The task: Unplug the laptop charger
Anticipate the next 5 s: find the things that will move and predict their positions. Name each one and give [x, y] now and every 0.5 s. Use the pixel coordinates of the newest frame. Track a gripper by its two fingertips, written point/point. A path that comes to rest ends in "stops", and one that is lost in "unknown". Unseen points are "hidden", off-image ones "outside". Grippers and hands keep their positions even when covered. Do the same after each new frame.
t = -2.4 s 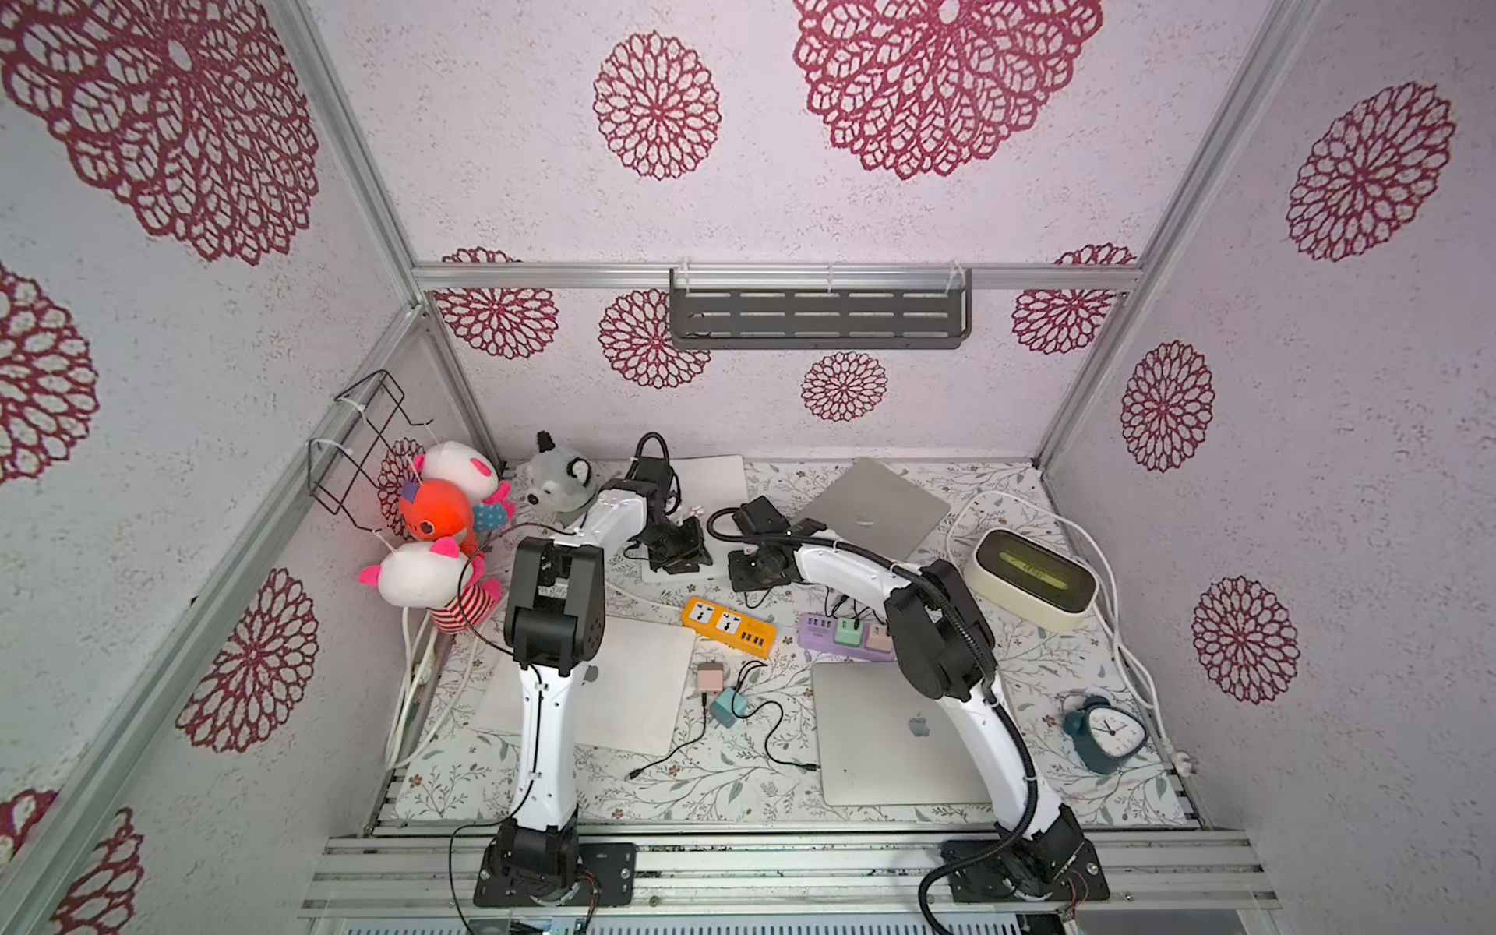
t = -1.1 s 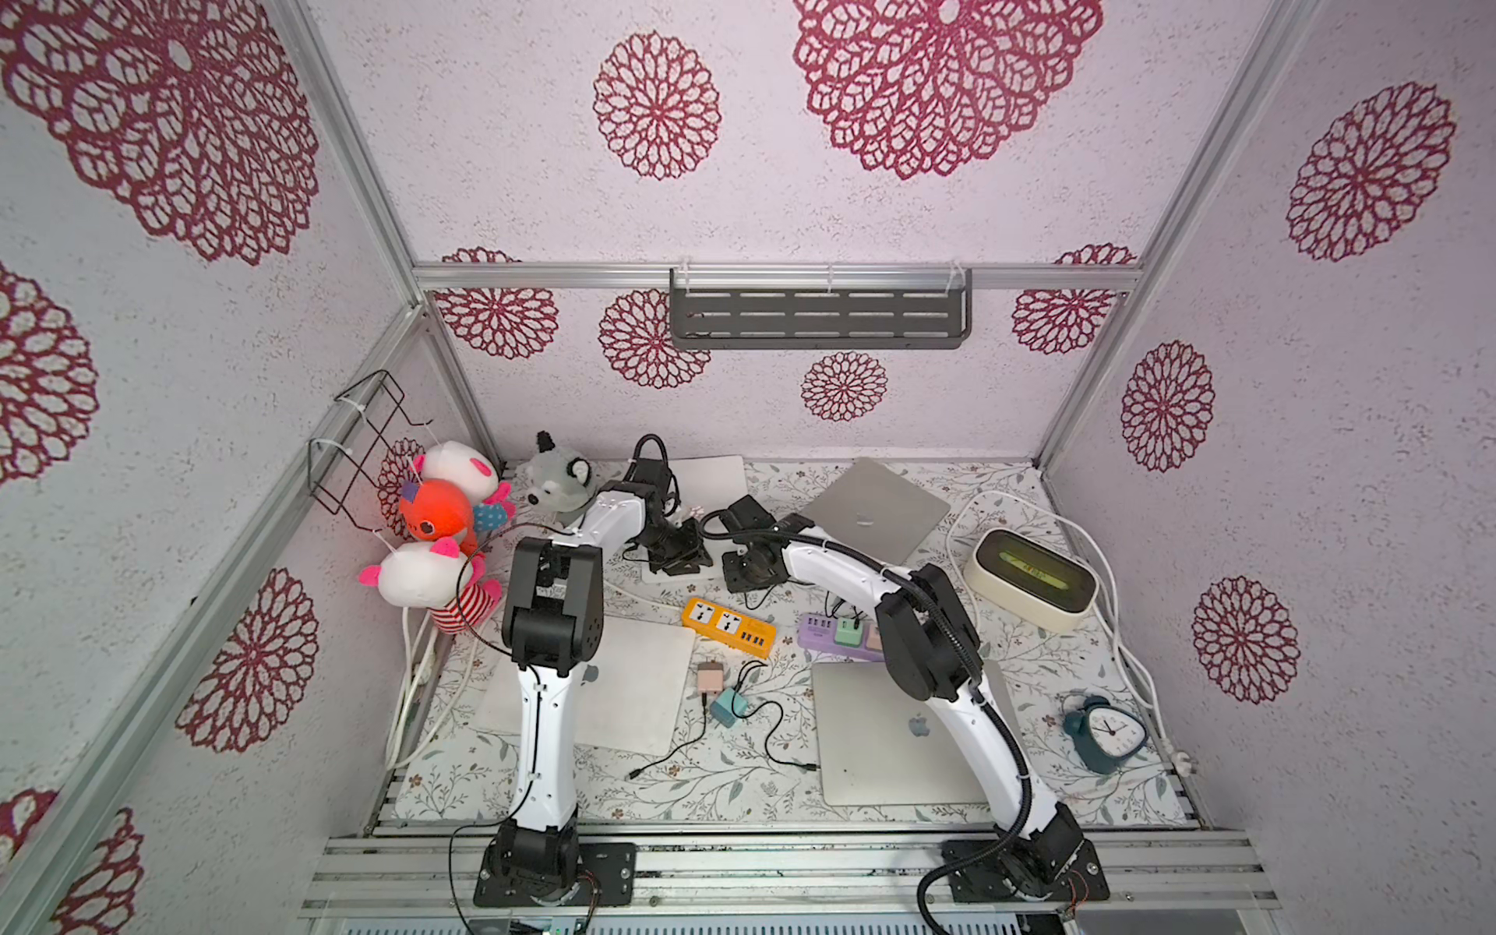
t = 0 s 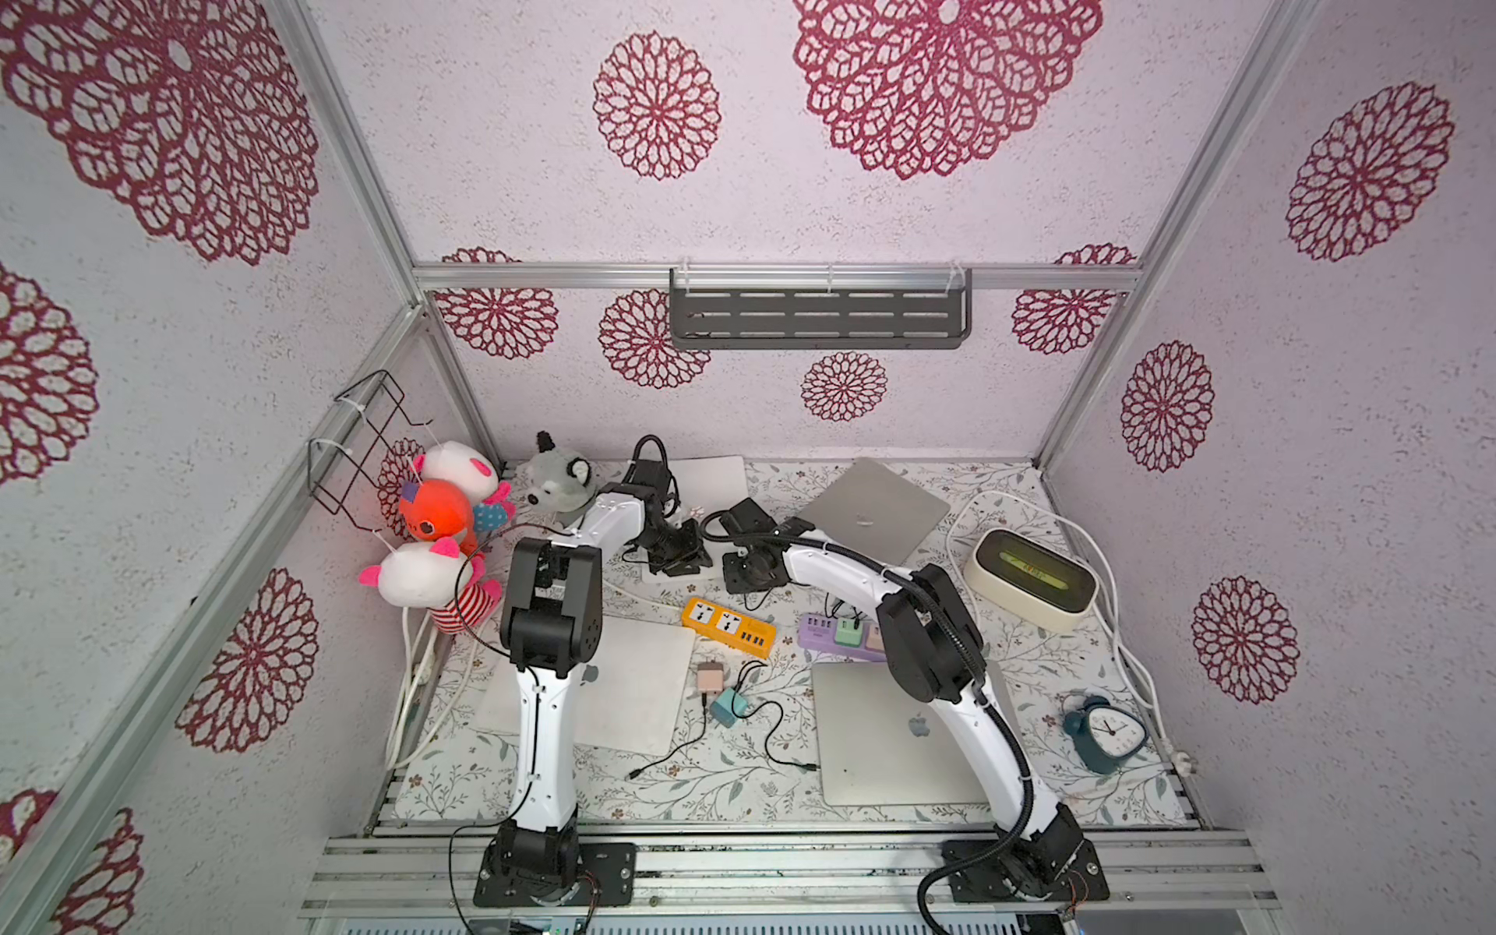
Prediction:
robot's left gripper: [698, 571]/[711, 565] [698, 571]/[711, 564] [698, 571]/[710, 564] [696, 567]/[712, 560] [724, 575]/[743, 569] [764, 599]/[786, 594] [781, 607]/[803, 603] [784, 611]/[806, 606] [786, 613]/[808, 608] [790, 617]/[812, 613] [787, 629]/[809, 625]
robot's right gripper: [737, 581]/[742, 581] [741, 587]/[747, 586] [740, 594]/[750, 593] [745, 569]/[762, 566] [782, 578]/[805, 576] [830, 622]/[857, 623] stops

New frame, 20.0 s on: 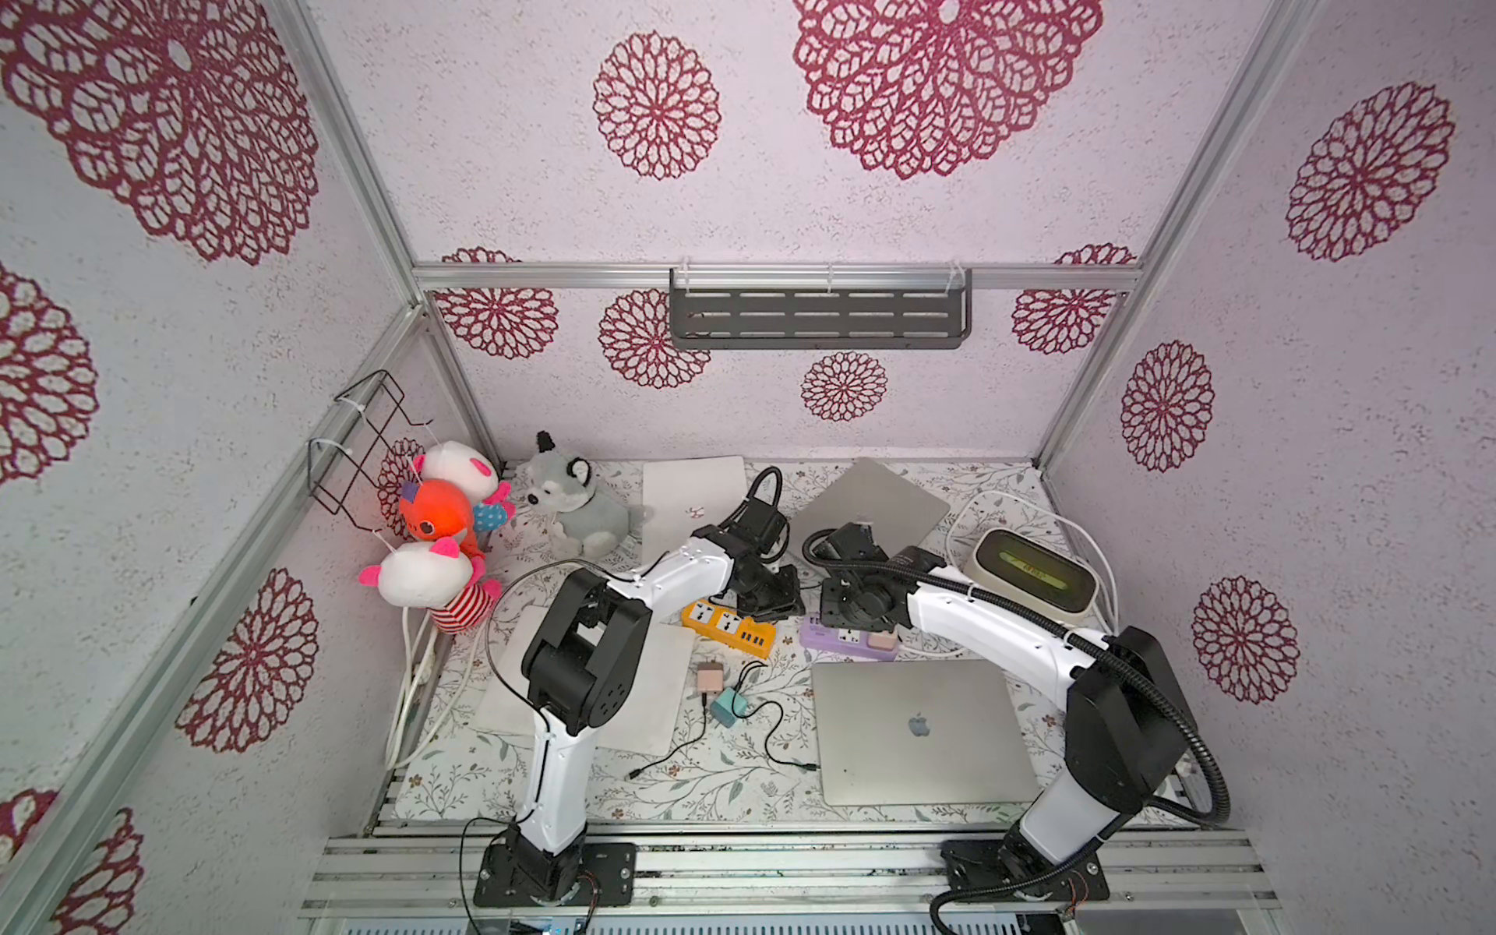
black charging cable: [799, 591] [783, 598] [769, 601] [764, 598] [767, 591] [773, 590] stops
robot's left gripper: [788, 615]/[804, 611] [742, 596]/[758, 589] [717, 602]/[733, 595] [716, 602]/[732, 594] [716, 601]/[732, 593] [721, 599]/[741, 591] [783, 579]/[808, 579] [806, 582]/[828, 588] [824, 586]/[843, 591] [833, 592]/[852, 596] [836, 593]/[852, 597]
robot's right gripper: [831, 609]/[856, 612] [805, 586]/[829, 588] [780, 592]/[803, 592] [771, 601]/[794, 600] [763, 582]/[790, 581] [781, 576]/[814, 575] [848, 559]/[883, 567] [907, 540]/[935, 558] [906, 552]/[930, 572] [899, 555]/[920, 574] [897, 557]/[917, 577]

